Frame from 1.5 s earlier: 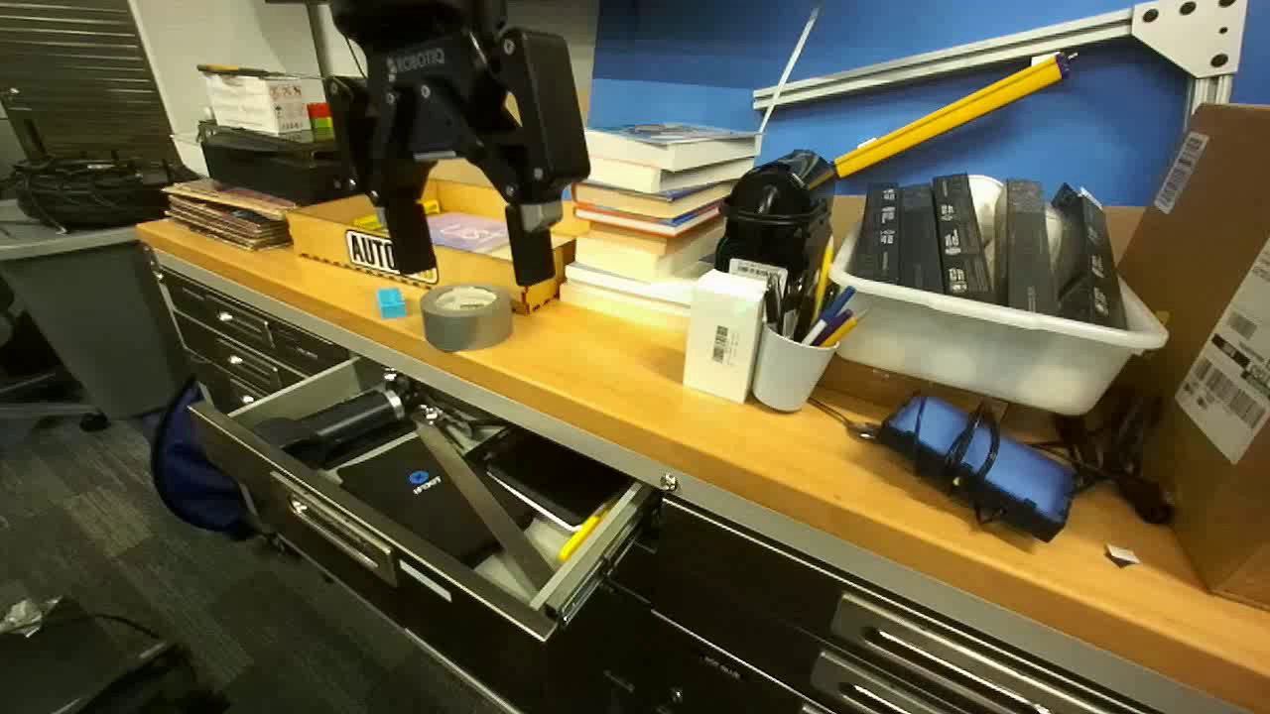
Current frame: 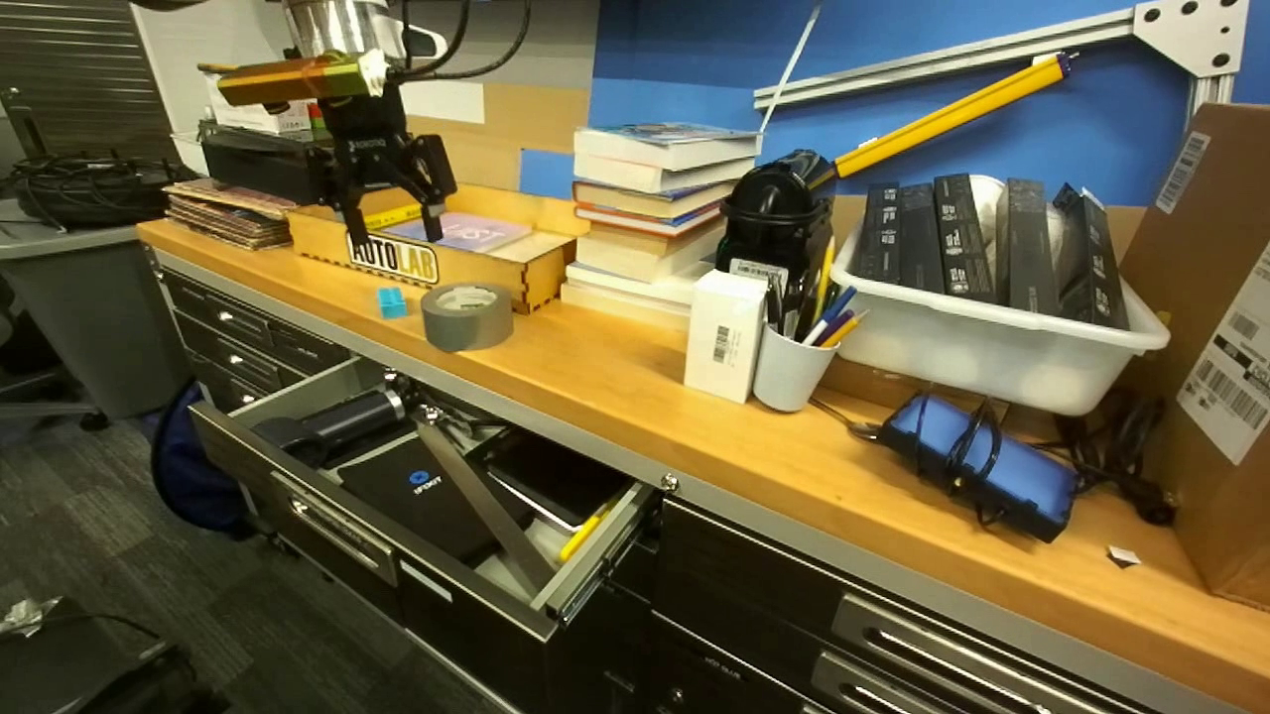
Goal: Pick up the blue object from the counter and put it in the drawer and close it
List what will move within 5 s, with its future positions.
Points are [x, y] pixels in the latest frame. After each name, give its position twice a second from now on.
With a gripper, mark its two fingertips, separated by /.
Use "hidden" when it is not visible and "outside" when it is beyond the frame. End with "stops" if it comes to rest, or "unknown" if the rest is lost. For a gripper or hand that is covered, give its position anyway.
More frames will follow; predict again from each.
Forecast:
blue toy brick: [391, 303] [391, 303] [391, 303] [391, 303] [405, 302] [408, 333] [409, 368] [411, 404] [433, 478] stops
gripper: [436, 240]/[367, 245] [424, 266]/[357, 259] [416, 287]/[349, 280] [428, 299]/[364, 297] [434, 307]/[394, 307] [429, 310]/[404, 310] [404, 342]/[377, 341] [428, 409]/[403, 403] [431, 461]/[382, 442] [372, 534]/[311, 503] [377, 592]/[308, 558]

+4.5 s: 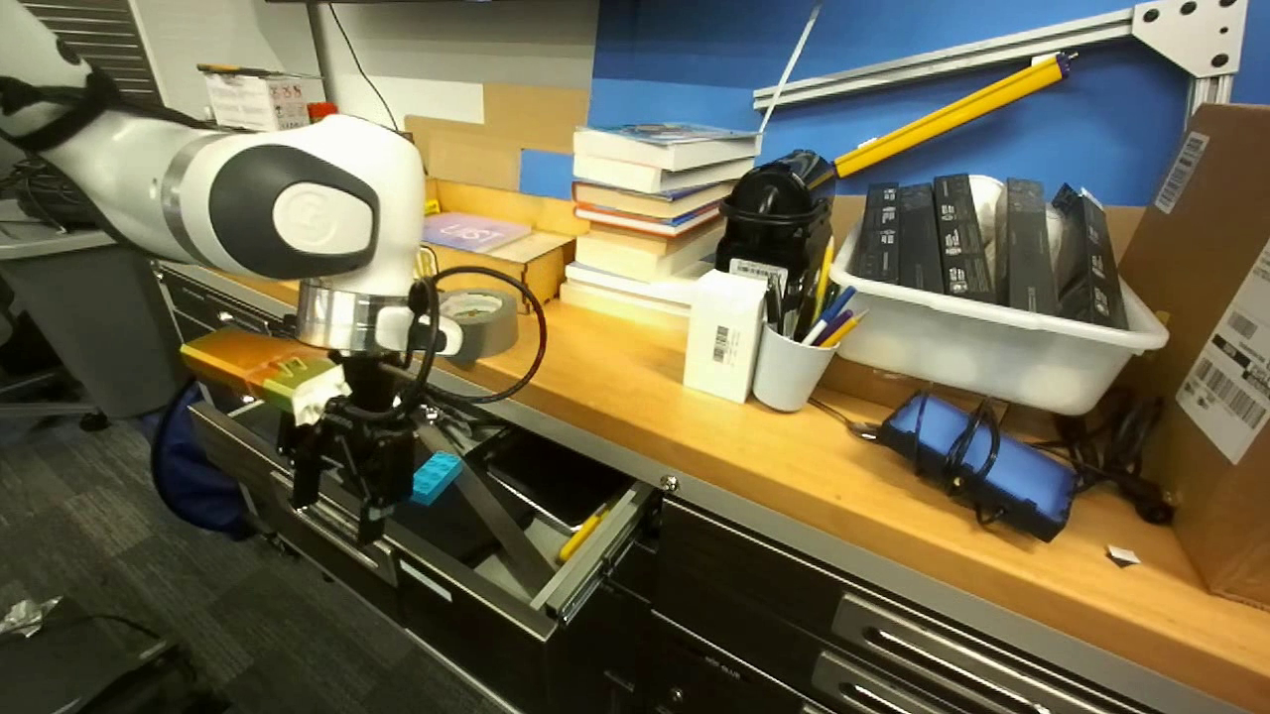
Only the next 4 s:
blue toy brick: [433, 478] [436, 474] [454, 462] [476, 446] hidden hidden hidden hidden hidden
black drawer with metal handle: [425, 496] [426, 494] [436, 483] [457, 468] [476, 458] [481, 455] stops
gripper: [370, 538]/[308, 507] [378, 594]/[309, 560] [397, 572]/[340, 532] [432, 544]/[401, 496] [467, 507]/[458, 461] [459, 511]/[451, 467] [458, 525]/[443, 483] [453, 528]/[461, 485] [461, 516]/[464, 476]

